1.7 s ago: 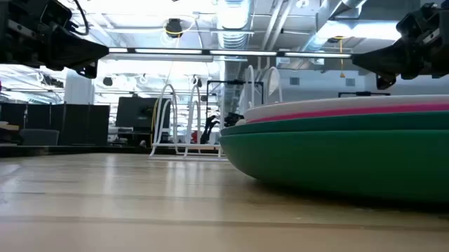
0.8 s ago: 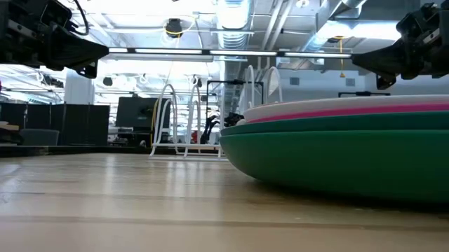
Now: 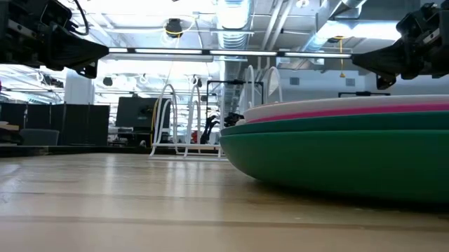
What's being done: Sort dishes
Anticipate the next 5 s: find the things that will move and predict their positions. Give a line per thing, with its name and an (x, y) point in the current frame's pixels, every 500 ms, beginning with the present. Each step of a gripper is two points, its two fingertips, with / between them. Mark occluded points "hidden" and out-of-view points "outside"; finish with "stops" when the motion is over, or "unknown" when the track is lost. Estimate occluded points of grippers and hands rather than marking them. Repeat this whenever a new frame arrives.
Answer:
robot's left gripper: (106, 55)/(106, 55) (106, 55)/(106, 55) (106, 55)/(106, 55) (107, 55)/(107, 55) outside outside outside outside outside outside outside
robot's right gripper: (351, 61)/(351, 61) (351, 61)/(351, 61) (351, 61)/(351, 61) (351, 61)/(351, 61) (351, 61)/(351, 61) (351, 61)/(351, 61) (351, 62)/(351, 62) (351, 59)/(351, 59) outside outside (361, 27)/(361, 27)

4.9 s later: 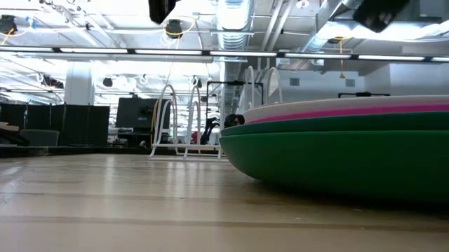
orange plate: hidden hidden hidden hidden hidden hidden (372, 99) hidden (376, 96) (375, 83) (374, 95)
white plate: (372, 119) (372, 119) (372, 119) (372, 119) (372, 116) (374, 102) (370, 105) (371, 114) (371, 115) (371, 111) (373, 100)
pink plate: (372, 130) (372, 130) (372, 130) (372, 130) (372, 128) (373, 121) (371, 124) (371, 122) (372, 121) stops
dark teal plate: (370, 143) (370, 143) (370, 143) (370, 143) (370, 142) (370, 138) (369, 138) (368, 136) stops
robot's left gripper: outside (231, 37)/(234, 28) (221, 48)/(224, 33) (247, 63)/(254, 47) (254, 83)/(266, 66) (252, 113)/(264, 100) (252, 114)/(263, 104) (261, 105)/(266, 100) (263, 103)/(266, 99) (263, 102)/(264, 101) (261, 105)/(262, 104)
robot's right gripper: (355, 4)/(355, 4) (369, 84)/(365, 87) (406, 112)/(402, 113) (430, 107)/(430, 107) (424, 105)/(424, 105) (439, 125)/(439, 125) (443, 121)/(442, 121) (430, 117)/(429, 118) (396, 88)/(392, 92) (401, 84)/(397, 86) outside

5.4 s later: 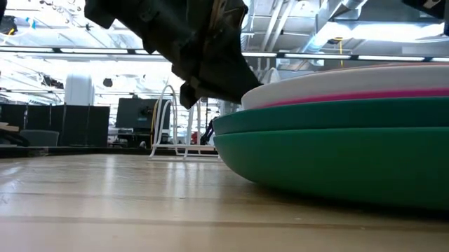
orange plate: (374, 95) (373, 90) hidden hidden hidden (372, 97) (374, 94) (374, 92) (373, 91) (371, 85) (370, 59)
white plate: (373, 100) (370, 95) (363, 78) (364, 78) (367, 90) (370, 101) (372, 99) (371, 99) (371, 97) (368, 94) (361, 82)
pink plate: (373, 119) (372, 113) (366, 92) (367, 93) (368, 107) (369, 121) (371, 121) (370, 120) (370, 120) (368, 118) (361, 106)
robot's left gripper: (266, 99)/(267, 98) (258, 111)/(264, 104) (251, 119)/(263, 107) (250, 120)/(262, 109) (251, 119)/(262, 108) (249, 123)/(260, 112) (250, 142)/(263, 132) (252, 141)/(264, 131) (254, 139)/(266, 129) (257, 136)/(265, 131) (257, 137)/(264, 131)
robot's right gripper: outside outside outside outside outside outside/(447, 105) outside (446, 92)/(440, 98) outside/(446, 96) outside outside/(446, 91)

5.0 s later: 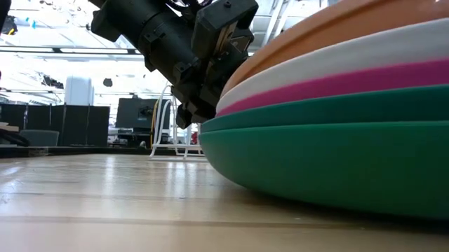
orange plate: (370, 59) (370, 57) (372, 58) (374, 59) (379, 58) (385, 57) (388, 55) (372, 42) (324, 1) hidden hidden
white plate: (361, 82) (361, 81) (361, 83) (362, 84) (367, 88) (372, 91) (377, 95) (382, 100) stops
pink plate: (361, 106) (361, 106) (361, 107) (362, 108) (366, 112) (371, 116) (375, 120) hidden hidden hidden hidden
robot's left gripper: (257, 137)/(264, 131) (256, 137)/(263, 131) (254, 139)/(261, 134) (254, 139)/(261, 133) (254, 139)/(261, 133) (255, 138)/(262, 133) (269, 94)/(276, 84) outside outside outside outside
robot's right gripper: outside/(446, 91) outside outside outside outside outside outside outside outside outside outside

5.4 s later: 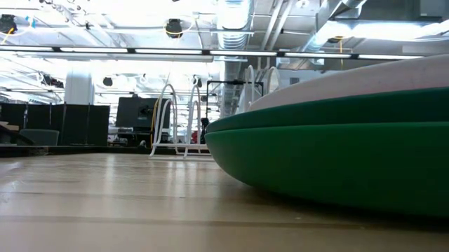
orange plate: hidden (309, 0) (326, 0) hidden hidden hidden hidden hidden hidden hidden hidden

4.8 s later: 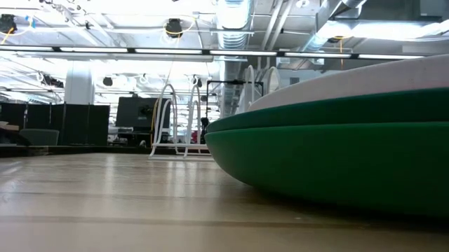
orange plate: hidden hidden hidden hidden hidden hidden hidden (283, 0) (286, 0) (280, 0) (268, 0)
robot's left gripper: outside (204, 10)/(216, 0) (195, 26)/(206, 18) (190, 32)/(200, 27) (189, 34)/(200, 29) (190, 34)/(201, 28) (190, 35)/(201, 28) (190, 35)/(201, 28) (186, 29)/(200, 25) (202, 2)/outside outside
robot's right gripper: outside outside outside outside outside outside outside outside outside (283, 23)/(283, 23) (259, 37)/(259, 37)

